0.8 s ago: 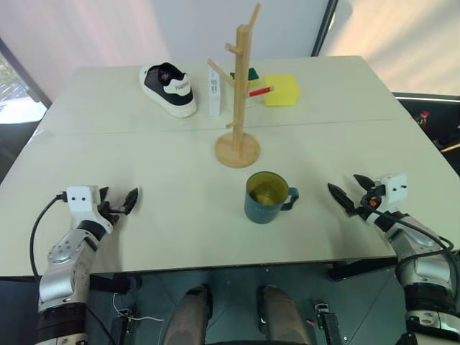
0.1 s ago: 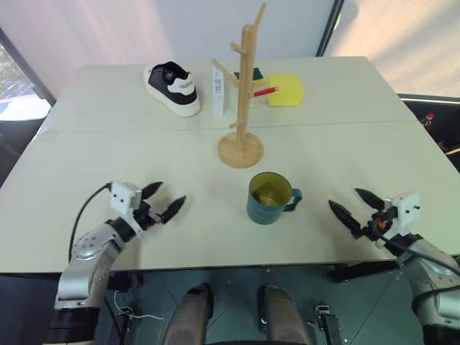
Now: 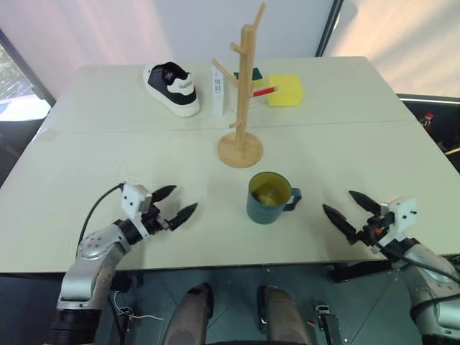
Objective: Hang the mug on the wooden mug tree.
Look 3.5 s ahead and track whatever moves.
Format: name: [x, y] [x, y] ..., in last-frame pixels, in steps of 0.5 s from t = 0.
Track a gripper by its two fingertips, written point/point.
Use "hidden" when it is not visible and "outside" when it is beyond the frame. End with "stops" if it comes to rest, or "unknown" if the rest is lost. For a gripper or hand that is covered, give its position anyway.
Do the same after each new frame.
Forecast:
teal mug with green interior: [271, 198] [271, 198] [271, 198] [270, 170] [268, 135] [263, 124] [253, 118] [245, 116]
left gripper: [176, 185]/[198, 203] [196, 194]/[213, 220] [216, 203]/[228, 237] [204, 187]/[219, 218] [189, 166]/[208, 193] [186, 158]/[206, 184] [184, 153]/[206, 178] [183, 149]/[206, 175]
right gripper: [322, 204]/[349, 190] [304, 206]/[329, 191] [285, 208]/[309, 192] [290, 167]/[300, 159] [292, 120]/[293, 116] [284, 110]/[286, 106] [273, 105]/[274, 101] [264, 103]/[265, 100]

